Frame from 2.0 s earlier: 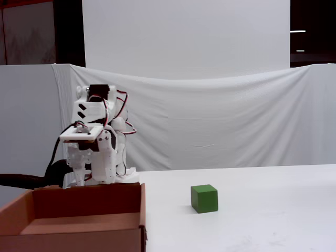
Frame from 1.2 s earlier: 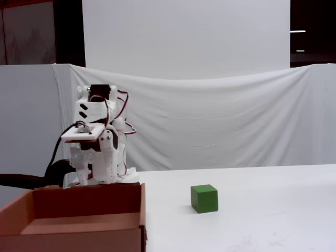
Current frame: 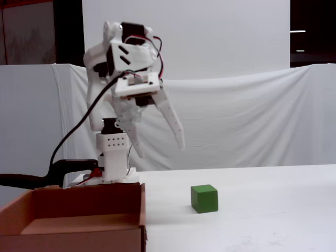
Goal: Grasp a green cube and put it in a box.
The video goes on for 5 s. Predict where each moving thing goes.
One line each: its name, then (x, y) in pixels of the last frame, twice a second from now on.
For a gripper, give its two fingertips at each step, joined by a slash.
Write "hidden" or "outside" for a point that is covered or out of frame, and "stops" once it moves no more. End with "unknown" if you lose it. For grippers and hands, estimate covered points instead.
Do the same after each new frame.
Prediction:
green cube: (204, 198) (204, 198) (204, 198) (204, 198) (204, 198) (193, 184) (163, 162) (114, 156) (96, 199) (90, 216) (90, 216)
white robot gripper: (142, 157)/(183, 150) (178, 175)/(218, 167) (188, 194)/(225, 187) (190, 201)/(224, 193) (193, 204)/(218, 198) (181, 189)/(207, 186) (150, 166)/(178, 164) (99, 159)/(131, 158) (81, 203)/(113, 204) (72, 207)/(108, 207) (70, 168)/(104, 168)

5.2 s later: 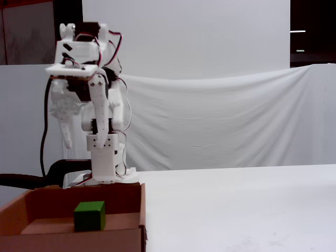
white robot gripper: (69, 148)/(100, 149) (81, 176)/(106, 173) (79, 185)/(106, 182) (77, 189)/(106, 187) (80, 190)/(108, 189) (82, 191)/(111, 191) stops

